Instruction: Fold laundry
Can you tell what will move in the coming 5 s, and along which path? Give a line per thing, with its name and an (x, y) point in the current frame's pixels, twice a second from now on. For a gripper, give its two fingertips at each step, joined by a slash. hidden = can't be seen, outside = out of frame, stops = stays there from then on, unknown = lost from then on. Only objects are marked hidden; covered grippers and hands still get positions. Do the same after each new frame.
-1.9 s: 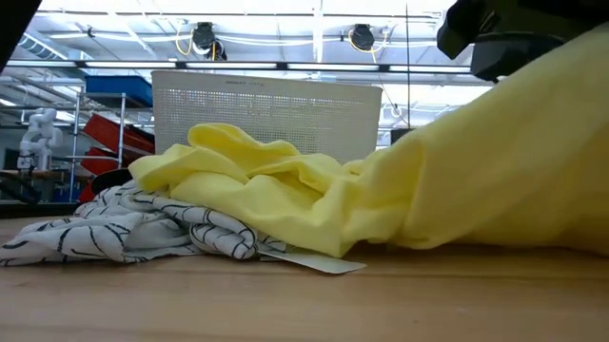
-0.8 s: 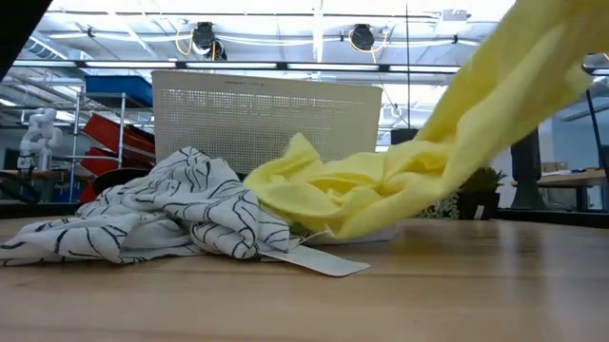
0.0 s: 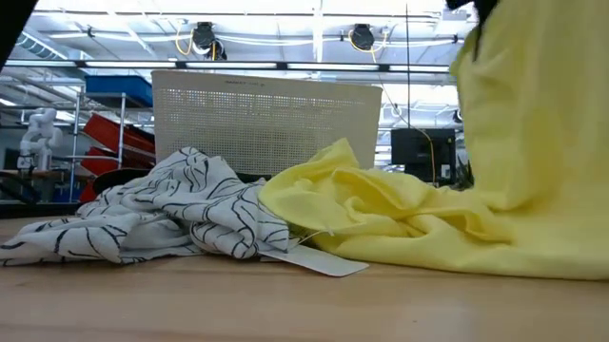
yellow garment: (495, 176) (438, 177) (405, 194) (400, 211) (400, 211) (400, 211) (400, 211) (404, 213) (404, 198) (416, 126) (407, 129)
robot's left gripper: outside (364, 15)/(365, 14) (273, 39)/(278, 29) outside outside outside outside outside outside outside outside
robot's right gripper: (483, 61)/(483, 61) (369, 88)/(369, 88) (344, 110)/(351, 121) (380, 51)/(386, 77) outside/(457, 22) (431, 65)/(400, 82) (438, 191)/(409, 171) (481, 297)/(446, 250) (483, 268)/(480, 266) (475, 67)/(474, 68) (438, 79)/(438, 79)

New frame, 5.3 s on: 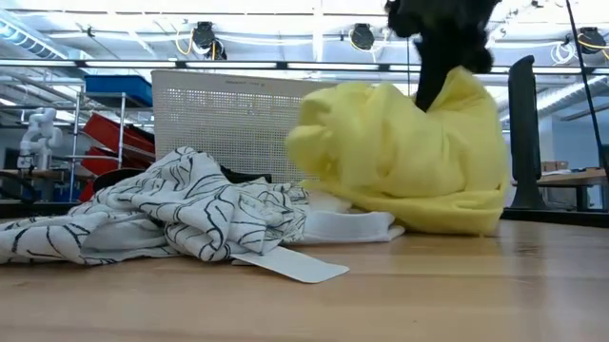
yellow garment: (404, 160) (402, 179) (403, 181) (406, 182) (412, 172) (400, 120) (372, 43) (323, 2) (298, 30) (291, 81) (284, 131)
robot's right gripper: (422, 112)/(422, 112) (407, 186)/(408, 186) (407, 178)/(412, 184) (415, 217)/(422, 220) (444, 243)/(444, 244) (413, 103)/(413, 106) outside outside outside (306, 98)/(307, 99) (303, 127)/(305, 131)

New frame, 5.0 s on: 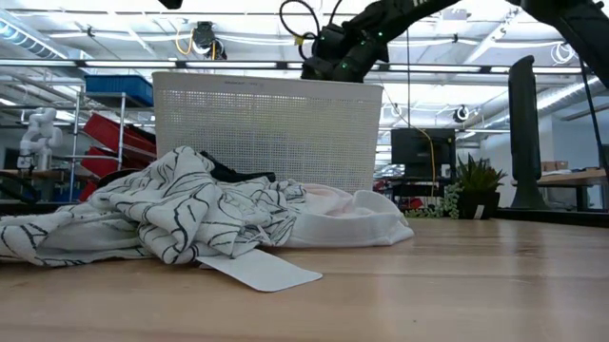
robot's left gripper: outside outside outside (192, 69)/(190, 61) (168, 129)/(162, 123) (175, 142)/(173, 136) (234, 67)/(229, 51) (245, 184)/(235, 186) (254, 103)/(254, 101) (243, 133)/(241, 132) (252, 175)/(255, 180)
robot's right gripper: (303, 127)/(305, 131) (299, 90)/(310, 104) (324, 16)/(329, 41) outside (515, 93)/(493, 106) (505, 138)/(474, 165) (539, 212)/(503, 224) (522, 186)/(486, 207) stops

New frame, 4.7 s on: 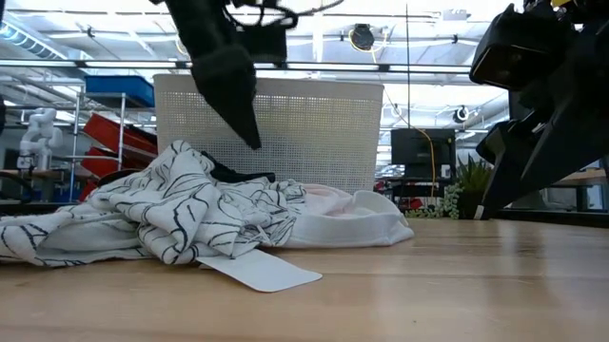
white garment with black lines: (152, 213) (152, 213) (154, 215) (154, 216) (155, 216) (185, 215) (333, 211) (461, 203) (433, 203) stops
pale pink garment with white band: (344, 219) (344, 219) (352, 220) (352, 220) (353, 221) (376, 221) (484, 213) (568, 189) (536, 207) stops
black boxer shorts: (195, 190) (198, 191) (209, 194) (234, 105) (205, 30) (144, 0) (131, 0) (126, 0) (122, 0) (123, 5) (185, 61)
robot's left gripper: (257, 138)/(257, 138) (261, 191)/(265, 196) (256, 198)/(257, 200) (272, 94)/(273, 94) outside outside outside outside outside outside outside
robot's right gripper: (524, 187)/(487, 207) (525, 187)/(487, 207) (525, 187)/(488, 207) (526, 188)/(489, 208) (357, 79)/(353, 104) (275, 246)/(287, 234) (419, 236)/(418, 233) (511, 176)/(511, 175) (484, 196)/(488, 192) (470, 149)/(479, 143) (492, 112)/(486, 116)

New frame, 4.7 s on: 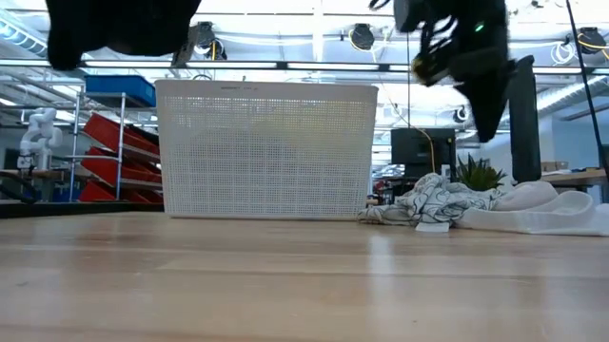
black boxer shorts: (122, 8) (227, 97) (333, 187) (360, 215) (360, 216) (367, 216) (380, 216) (392, 217) (396, 222) stops
robot's left gripper: outside outside (329, 23)/(328, 5) (265, 37)/(258, 11) (204, 139)/(189, 124) (173, 194)/(160, 202) (207, 223)/(199, 240) (256, 168)/(258, 180) (272, 160)/(275, 173) (280, 148)/(271, 171) (296, 135)/(281, 162)
robot's right gripper: (486, 141)/(490, 138) (501, 54)/(484, 72) (534, 57)/(510, 70) (533, 57)/(509, 70) (534, 57)/(509, 69) (533, 57)/(509, 69) (532, 54)/(508, 68) (532, 54)/(507, 67) (532, 49)/(506, 64) stops

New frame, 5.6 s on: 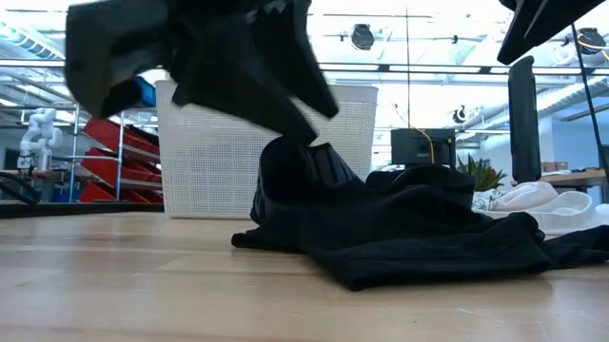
black boxer shorts: (394, 221) (394, 221) (394, 221) (394, 221) (394, 221) (394, 221) (394, 221) (394, 221) (394, 221) (379, 220) (364, 219)
robot's left gripper: (338, 100)/(315, 124) (308, 102)/(279, 123) (358, 28)/(349, 26) (363, 18)/(355, 12) (362, 21)/(354, 16) (354, 32)/(333, 26) (300, 102)/(226, 133) (319, 126)/(250, 160) (323, 150)/(256, 185) (273, 166)/(252, 176) (123, 154)/(122, 153)
robot's right gripper: (530, 44)/(503, 61) (535, 42)/(506, 61) (536, 39)/(505, 59) (535, 36)/(503, 56) (535, 36)/(503, 56) (535, 36)/(503, 56) (535, 36)/(503, 56) (535, 35)/(503, 55) (536, 35)/(503, 56) (535, 35)/(503, 55) (503, 34)/(477, 49)

